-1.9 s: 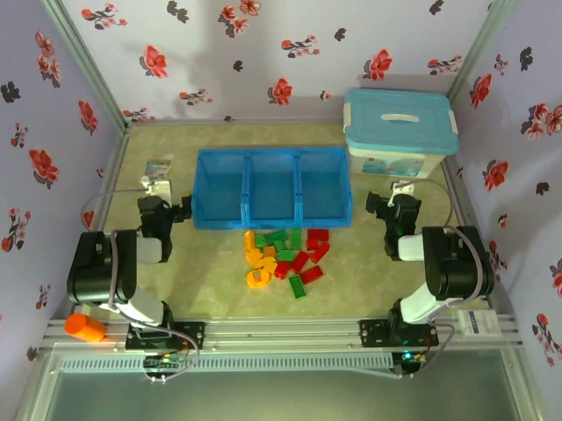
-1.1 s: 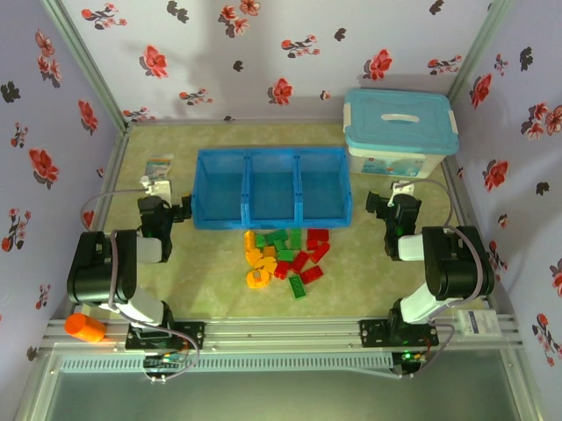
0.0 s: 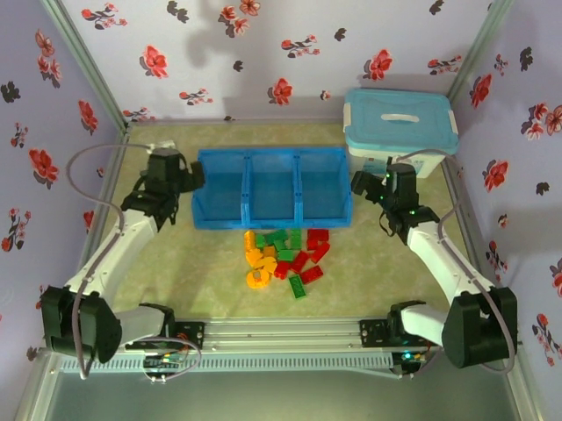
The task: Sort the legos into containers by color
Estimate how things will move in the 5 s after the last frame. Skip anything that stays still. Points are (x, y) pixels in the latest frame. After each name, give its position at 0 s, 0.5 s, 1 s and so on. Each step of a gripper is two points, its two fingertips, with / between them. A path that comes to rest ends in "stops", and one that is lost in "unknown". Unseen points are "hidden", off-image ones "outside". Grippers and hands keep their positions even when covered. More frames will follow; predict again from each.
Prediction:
yellow rectangular lego: (249, 240) (249, 240) hidden hidden hidden hidden hidden hidden (216, 191) (222, 193) (225, 184)
robot's left gripper: (159, 173)/(193, 167) (216, 236)/(243, 235) (233, 246)/(254, 244) (235, 245)/(252, 242) (240, 244)/(257, 241) (242, 246)/(254, 243) (239, 237)/(245, 236) (229, 221)/(234, 219) (214, 188)/(221, 186) (209, 188)/(229, 180) (201, 187)/(224, 178)
robot's right gripper: (361, 177)/(390, 187) (348, 187)/(375, 196) (342, 194)/(367, 201) (338, 199)/(363, 206) (336, 197)/(360, 204) (334, 194)/(357, 201) (332, 195)/(355, 202) (330, 195)/(354, 202) (324, 199)/(347, 204) (323, 204)/(346, 209) (326, 209)/(349, 213)

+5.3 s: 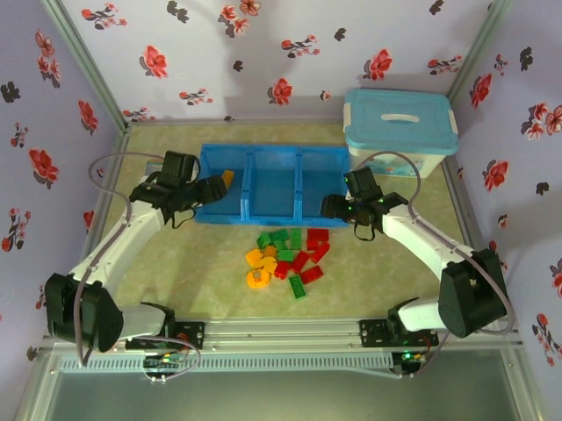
round yellow lego: (257, 278) (257, 278) (257, 278) (257, 278) (257, 278) (257, 278) (257, 279) (256, 280) hidden hidden (222, 207)
robot's left gripper: (197, 197)/(221, 189) (198, 211)/(223, 202) (216, 231)/(241, 226) (225, 243)/(249, 240) (236, 251)/(258, 249) (242, 265)/(267, 265) (246, 275)/(270, 277) (249, 279)/(268, 281) (245, 276)/(264, 279) (222, 229)/(241, 225) (214, 200)/(231, 194)
robot's right gripper: (327, 209)/(349, 213) (334, 212)/(351, 215) (342, 211)/(349, 212) (340, 203)/(358, 206) (339, 192)/(363, 196) (333, 201)/(359, 204) (334, 206)/(360, 210) (334, 210)/(360, 214) (334, 209)/(359, 213) (324, 214)/(349, 217) (317, 224)/(342, 224)

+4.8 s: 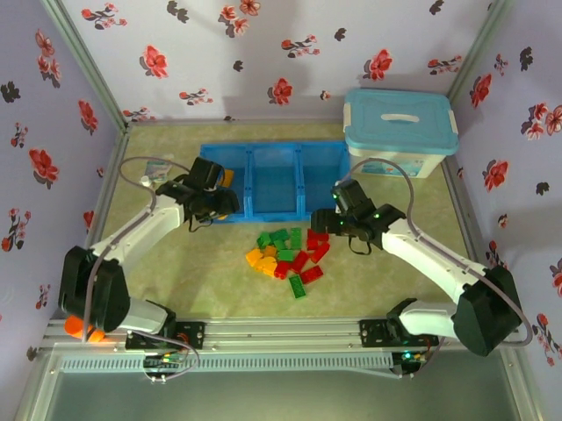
round yellow lego: (219, 211) (227, 201) stops
long green lego: (297, 287) (297, 287) hidden hidden hidden hidden hidden hidden hidden (282, 190) (281, 190)
robot's left gripper: (215, 211)/(233, 206) (211, 187)/(235, 178) (210, 191)/(235, 184) (201, 222)/(225, 215) (198, 230)/(222, 223) (196, 230)/(220, 223) (194, 231)/(218, 224) (197, 236)/(220, 229) (199, 238)/(222, 232) (208, 246)/(232, 242) (227, 251)/(251, 251)
robot's right gripper: (317, 222)/(342, 222) (314, 227)/(338, 226) (306, 262)/(329, 254) (297, 290)/(318, 281) (292, 296)/(310, 289) (291, 295)/(300, 291) (282, 272)/(288, 269) (274, 197)/(280, 196) (275, 188)/(282, 186) (269, 191)/(289, 187) (273, 181)/(295, 177)

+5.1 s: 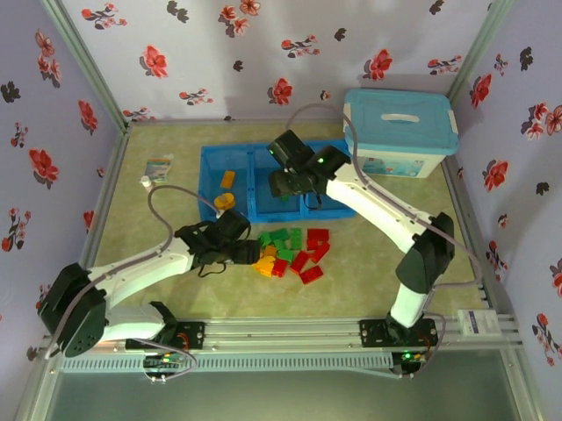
square yellow lego: (254, 257) (254, 257) (250, 256) hidden hidden hidden hidden hidden hidden (238, 185) (238, 185)
robot's left gripper: (231, 251)/(254, 252) (241, 253)/(261, 254) (241, 252)/(259, 251) (225, 249)/(249, 246) (232, 254)/(256, 253) (238, 252)/(252, 252) (235, 249)/(249, 248) (216, 200)/(230, 197) (214, 188)/(233, 183) (210, 182)/(234, 176) (208, 206)/(233, 201)
robot's right gripper: (279, 186)/(301, 182) (295, 206)/(317, 202) (296, 208)/(318, 205) (294, 207)/(315, 205) (297, 213)/(318, 211) (296, 214)/(318, 212) (296, 215)/(317, 212) (298, 213)/(319, 211) (309, 228)/(331, 226) (316, 236)/(338, 234) (318, 245)/(338, 245)

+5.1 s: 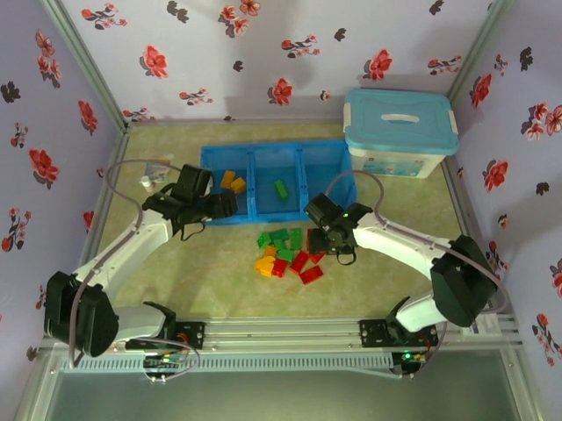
long red lego: (320, 252) (321, 253) (323, 252) (325, 228) (327, 190) (317, 197) stops
long yellow lego: (264, 262) (264, 262) (264, 262) (264, 262) (264, 262) (264, 262) (264, 262) (264, 262) (248, 259) (241, 260) (240, 261)
robot's left gripper: (207, 210)/(232, 205) (202, 225)/(226, 219) (202, 227)/(226, 220) (205, 227)/(228, 221) (207, 236)/(231, 231) (222, 244)/(245, 243) (241, 256)/(262, 258) (248, 257)/(265, 259) (222, 257)/(238, 255) (224, 255)/(246, 254) (233, 259)/(248, 261)
robot's right gripper: (317, 247)/(337, 247) (316, 252)/(332, 252) (321, 252)/(327, 252) (324, 218)/(330, 218) (325, 187)/(331, 187) (320, 186)/(338, 185) (326, 205)/(345, 205) (327, 209)/(345, 210) (326, 210)/(344, 211) (322, 211)/(340, 212) (322, 215)/(340, 216)

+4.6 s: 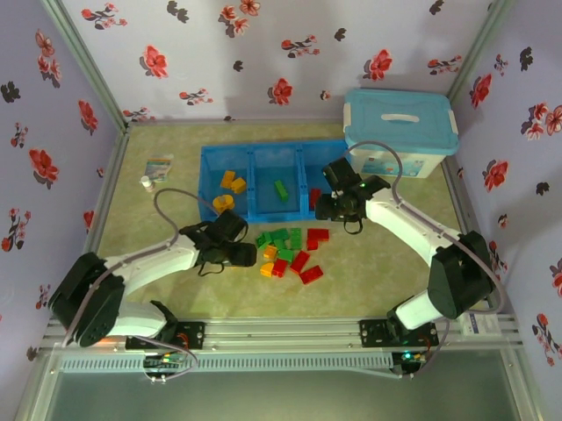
long yellow lego: (241, 261) (240, 261) hidden hidden hidden (234, 209) stops
small green lego: (263, 240) (263, 240) (263, 240) (263, 240) (263, 240) (263, 240) (263, 241) (261, 243) (258, 245) (268, 211) (274, 191)
robot's left gripper: (230, 256)/(251, 257) (235, 257)/(245, 258) (236, 252)/(242, 252) (229, 209)/(235, 208) (219, 193)/(239, 191) (209, 200)/(229, 197) (200, 223)/(220, 218) (198, 225)/(218, 221) (198, 227)/(217, 223) (198, 226)/(216, 222) (209, 231)/(227, 229)
robot's right gripper: (322, 213)/(340, 214) (322, 216)/(340, 217) (322, 216)/(340, 217) (321, 217)/(338, 218) (316, 221)/(334, 222) (291, 223)/(309, 222) (264, 236)/(282, 232) (255, 240)/(271, 236) (258, 243)/(264, 241) (257, 219)/(262, 218) (282, 178)/(290, 177)

